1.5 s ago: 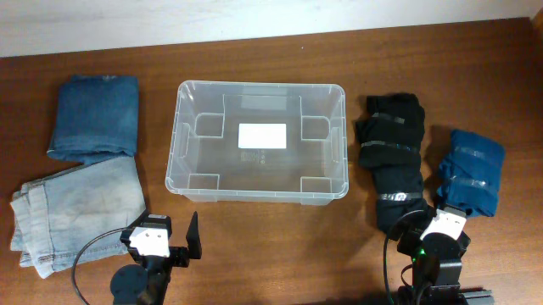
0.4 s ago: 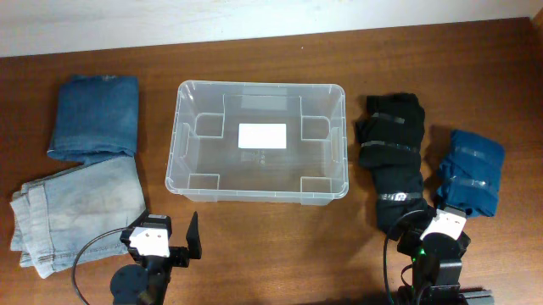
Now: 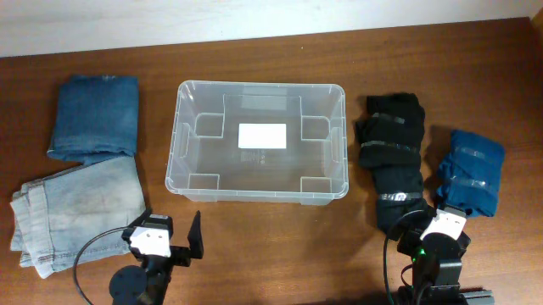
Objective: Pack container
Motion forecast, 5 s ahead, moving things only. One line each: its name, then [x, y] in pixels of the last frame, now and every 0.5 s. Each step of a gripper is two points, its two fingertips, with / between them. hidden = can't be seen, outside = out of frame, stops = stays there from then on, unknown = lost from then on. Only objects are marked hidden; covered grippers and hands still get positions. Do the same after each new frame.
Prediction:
light blue folded jeans: [82, 215] [82, 215] [82, 215] [82, 215] [82, 215] [82, 215] [72, 205] [58, 193] [45, 180] [111, 141] [204, 103]
robot's left gripper: [153, 206]/[198, 212] [139, 198]/[184, 195] [83, 146]/[133, 126] outside/[7, 195] outside [17, 267]/[23, 233] [29, 237]/[33, 220] [52, 225]/[52, 221] [13, 175]/[14, 170] [58, 98]/[61, 95] [204, 63]/[209, 61]

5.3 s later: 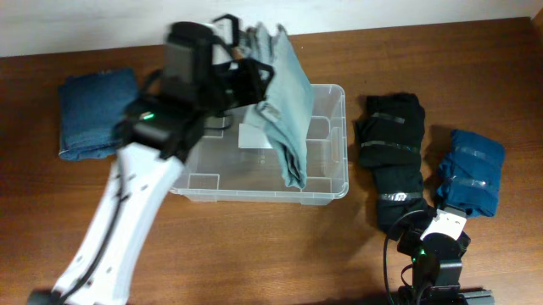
light blue folded jeans: [280, 102] [299, 119] [298, 129] [291, 137] [274, 140] [254, 147] [248, 148] stops
robot's left gripper: [272, 68]/[278, 66] [298, 83]/[304, 81] [303, 93]/[310, 91] [281, 111]/[287, 109] [243, 113]/[253, 113] [197, 118]/[241, 115] [137, 96]/[182, 83] [26, 128]/[55, 93] [50, 156]/[65, 127] [69, 148]/[79, 130] [81, 150]/[83, 146]

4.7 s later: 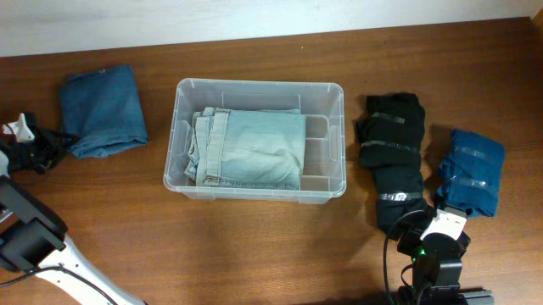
dark blue folded jeans: [103, 112] [111, 106] [118, 100] [184, 108] [264, 120] [291, 130] [283, 139] [277, 147] stops
robot's left gripper: [73, 141]/[75, 138] [76, 146]/[78, 141] [66, 90]/[72, 86] [190, 78]/[198, 75] [281, 99]/[289, 96] [302, 122]/[310, 119] [253, 156]/[279, 149] [168, 137]/[210, 116] [62, 140]/[105, 106] outside/[31, 130] outside/[37, 138]

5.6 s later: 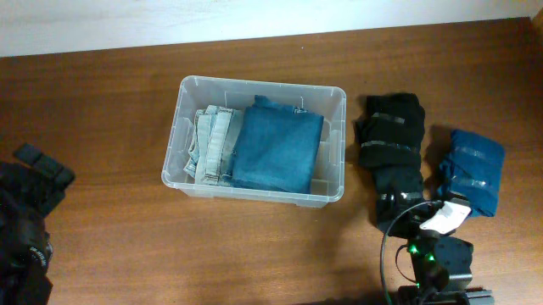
blue taped clothing bundle: [471, 175] [471, 175] [471, 175] [471, 175] [471, 175] [465, 175] [459, 111] [301, 85] [217, 113] [216, 133] [216, 133]
robot's right gripper: [392, 183]/[429, 193] [368, 181]/[401, 178] [373, 121]/[413, 126] [477, 135]/[502, 168] [480, 165]/[500, 197] [469, 172]/[474, 181] [461, 111]/[465, 114] [288, 75]/[292, 76] [220, 118]/[228, 123] [240, 121]/[262, 128] [414, 96]/[452, 122]

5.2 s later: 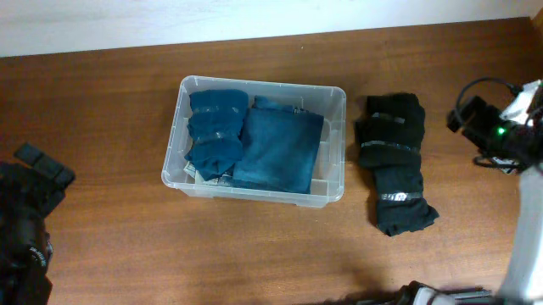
large black taped clothing bundle: [391, 131] [391, 131] [391, 131] [390, 131] [394, 122] [373, 87] [297, 114] [293, 150] [295, 151] stops
robot's right gripper: [449, 117]/[483, 146] [420, 141]/[449, 162] [387, 132]/[413, 151] [393, 136]/[405, 144] [396, 133]/[399, 137] [373, 91]/[375, 91] [299, 111]/[302, 111] [290, 139]/[308, 142] [325, 121]/[335, 121] [301, 139]/[306, 138] [301, 138]/[337, 134]

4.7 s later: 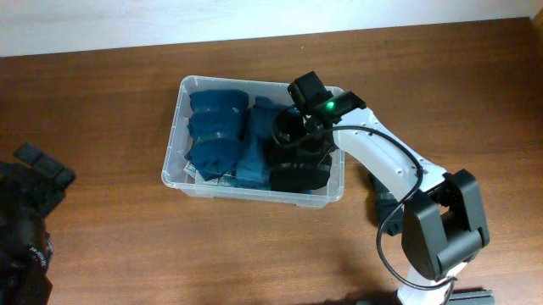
small black taped clothing bundle: [402, 200] [402, 200] [402, 200] [401, 200] [393, 198] [388, 196] [392, 196] [389, 195] [382, 192] [389, 180] [378, 167]
robot's right gripper: [308, 146]/[318, 144] [327, 104]/[372, 108] [442, 141]/[478, 171] [413, 195]/[436, 227] [395, 209]/[402, 218] [408, 153]/[411, 157] [403, 133]/[435, 153] [408, 178]/[438, 203] [389, 189]/[401, 202] [399, 172]/[402, 176] [364, 107]/[366, 108]

